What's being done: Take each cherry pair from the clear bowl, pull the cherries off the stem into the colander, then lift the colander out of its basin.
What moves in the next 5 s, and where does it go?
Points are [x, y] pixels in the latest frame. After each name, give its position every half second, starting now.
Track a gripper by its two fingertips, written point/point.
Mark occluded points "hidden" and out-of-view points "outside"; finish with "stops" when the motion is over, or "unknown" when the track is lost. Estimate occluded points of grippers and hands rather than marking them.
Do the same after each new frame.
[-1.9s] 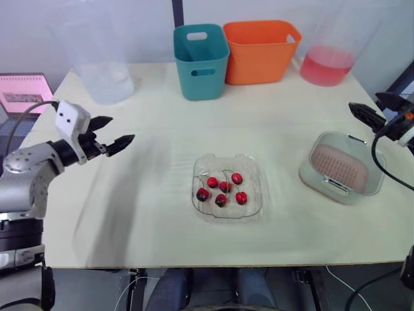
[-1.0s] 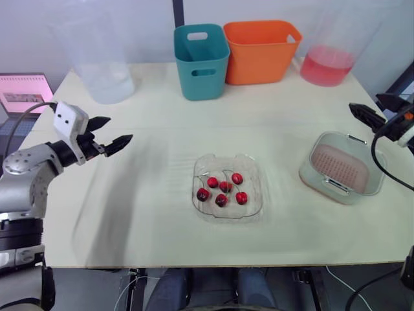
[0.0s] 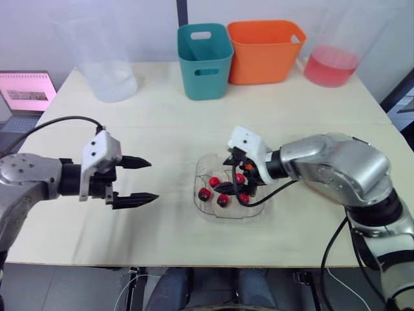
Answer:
red cherry: [212, 183] [212, 183] [212, 183] [215, 183] [217, 182] [218, 181] [228, 161] [222, 120] [221, 114] [212, 120] [210, 132]
red cherry: [203, 194] [203, 194] [203, 194] [206, 197] [208, 198] [210, 198] [218, 179] [209, 140] [204, 133] [193, 133] [189, 139]
green cherry stem: [202, 178] [202, 178] [202, 178] [204, 180] [206, 181] [207, 181] [216, 161] [210, 117] [207, 109] [200, 111] [201, 120]
left gripper: [152, 165]/[159, 196] [158, 166]/[167, 198] [161, 168]/[169, 199] [159, 166]/[168, 196] [158, 163]/[166, 193] [156, 161]/[165, 190] [151, 133]/[162, 157] [195, 93]/[206, 110] [204, 99]/[209, 104] [200, 103]/[202, 105] [202, 114]/[204, 117]
right gripper: [223, 163]/[212, 189] [216, 174]/[213, 193] [210, 175]/[210, 186] [213, 176]/[211, 187] [215, 177]/[212, 187] [217, 176]/[215, 185] [230, 155]/[226, 167] [224, 113]/[216, 125] [223, 109]/[214, 120] [225, 110]/[211, 132] [220, 119]/[207, 143]

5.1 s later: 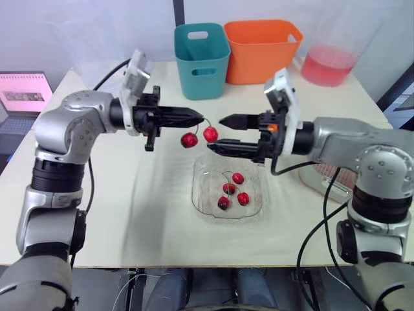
red cherry: [210, 134] [212, 137] [213, 139] [216, 149] [219, 158] hidden hidden hidden hidden hidden [341, 154]
red cherry: [189, 140] [189, 139] [188, 138] [187, 131] [185, 124] [187, 124] [188, 123] [189, 123] [192, 123] [194, 123] [213, 125]
green cherry stem: [201, 122] [202, 124] [203, 125] [203, 120] [204, 114] [205, 112] [206, 111] [207, 110] stops
left gripper: [202, 117]/[204, 119] [206, 116]/[207, 119] [209, 116]/[210, 119] [210, 109]/[212, 111] [210, 100]/[212, 103] [211, 99]/[213, 101] [213, 97]/[214, 100] stops
right gripper: [219, 122]/[206, 145] [216, 126]/[205, 145] [213, 131]/[204, 144] [215, 142]/[207, 153] [221, 149]/[213, 162] [229, 144]/[221, 159] [238, 140]/[228, 156] [235, 134]/[226, 150] [215, 127]/[208, 138] [196, 121]/[189, 126] [201, 119]/[196, 122]

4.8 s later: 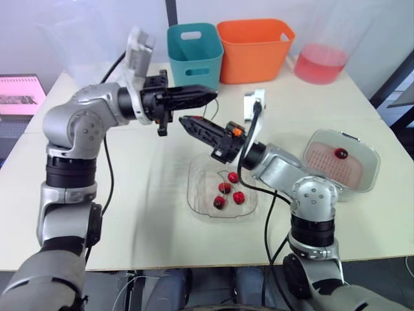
red cherry: [196, 123] [238, 128] [292, 135] [343, 153] [326, 169] [323, 168] hidden hidden [331, 174] [329, 173] hidden
green cherry stem: [212, 106] [204, 113] [198, 121] [200, 130] [186, 126] [157, 131] [135, 159] [128, 170] [131, 170] [131, 170] hidden
left gripper: [216, 92]/[217, 95] [211, 100]/[212, 102] [207, 109]/[209, 112] [208, 119]/[210, 122] [193, 115]/[194, 117] [161, 120]/[163, 122] [138, 151]/[139, 153] [131, 146]/[141, 157] [146, 136]/[160, 161] [174, 155]/[180, 189] [183, 167]/[188, 203]
right gripper: [184, 117]/[179, 119] [227, 123]/[222, 126] [283, 130]/[276, 134] [345, 139]/[330, 147] [314, 129]/[294, 146] [251, 117]/[237, 143] [207, 144]/[199, 176] [233, 135]/[220, 162] [270, 120]/[253, 143] [249, 145]/[239, 170] [232, 171]/[231, 188]

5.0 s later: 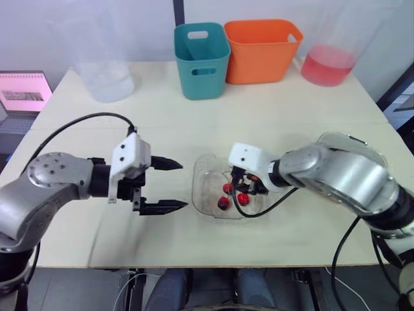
red cherry: hidden hidden [237, 176] [235, 176] [233, 179] [232, 180] [231, 178] hidden [221, 137] [220, 121] [218, 110]
red cherry: [229, 189] [229, 189] [229, 188] [229, 190] [229, 194] [228, 194] [230, 193] [226, 189] [213, 166] [206, 137] [202, 124]
green cherry stem: [228, 176] [226, 176] [226, 176] hidden hidden hidden hidden [214, 176] [210, 152] [207, 117] [206, 102]
left gripper: [183, 167]/[188, 203] [188, 166]/[194, 201] [191, 163]/[198, 199] [192, 160]/[200, 196] [192, 160]/[200, 195] [191, 162]/[199, 197] [191, 162]/[200, 196] [189, 159]/[197, 193] [182, 133]/[193, 162] [190, 98]/[202, 121] [206, 95]/[208, 98]
right gripper: [232, 171]/[231, 188] [233, 170]/[233, 185] [233, 169]/[233, 182] [231, 169]/[230, 183] [229, 171]/[228, 188] [229, 172]/[229, 188] [229, 171]/[228, 183] [224, 167]/[223, 177] [225, 144]/[222, 152] [227, 116]/[223, 122] [225, 104]/[221, 110]

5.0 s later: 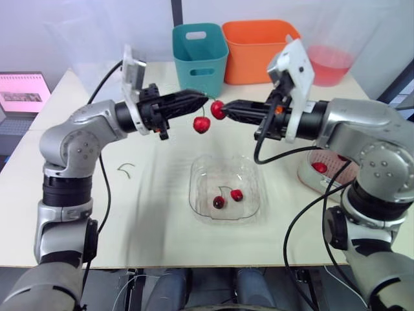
red cherry: [218, 110] [217, 105] [223, 113] [228, 121] [228, 129] [233, 132] [258, 143] [325, 148] [339, 158] hidden hidden
red cherry: [202, 124] [199, 119] [203, 124] [207, 129] [209, 129] [212, 124] [207, 114] [209, 129] [210, 132] [204, 125] [208, 123]
green cherry stem: [206, 102] [202, 100] [211, 105] [218, 110] [220, 110] [223, 105] [220, 97] [220, 114] [222, 118] [216, 109] [220, 106]
left gripper: [206, 95]/[208, 98] [204, 93]/[206, 95] [212, 99]/[214, 102] [219, 104]/[221, 107] [221, 104]/[223, 107] [224, 98]/[226, 101] [219, 87]/[220, 90] [220, 107]/[221, 109] [221, 111]/[223, 114] [215, 102]/[217, 104] [219, 98]/[220, 101]
right gripper: [225, 104]/[221, 110] [232, 106]/[220, 124] [227, 106]/[214, 128] [222, 109]/[210, 129] [217, 116]/[212, 123] [221, 120]/[217, 127] [247, 134]/[243, 140] [318, 139]/[312, 143] [343, 137]/[326, 146] [274, 124]/[259, 139] [219, 118]/[201, 133]

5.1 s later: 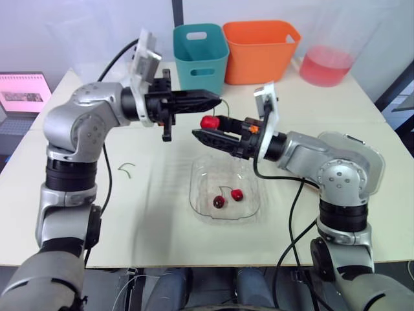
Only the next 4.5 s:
red cherry: [210, 123] [212, 122] [211, 142] [219, 150] [319, 143] [325, 161] [314, 157] hidden hidden hidden
green cherry stem: [221, 106] [222, 106] [221, 112] [220, 111] [213, 121] [213, 126] [199, 117] [141, 158] [130, 183] [134, 186]
left gripper: [220, 98]/[222, 100] [221, 98]/[223, 101] [221, 101]/[223, 104] [222, 99]/[224, 102] [215, 110]/[217, 113] [215, 115]/[216, 118] [199, 107]/[201, 109] [138, 148]/[140, 150] [126, 171]/[128, 173] [134, 140]/[146, 154]
right gripper: [211, 117]/[191, 132] [202, 120]/[195, 125] [204, 140]/[198, 146] [212, 148]/[206, 153] [311, 141]/[305, 145] [338, 146]/[321, 154] [310, 119]/[289, 135] [212, 141]/[202, 171] [192, 147]/[184, 180] [239, 131]/[226, 157]

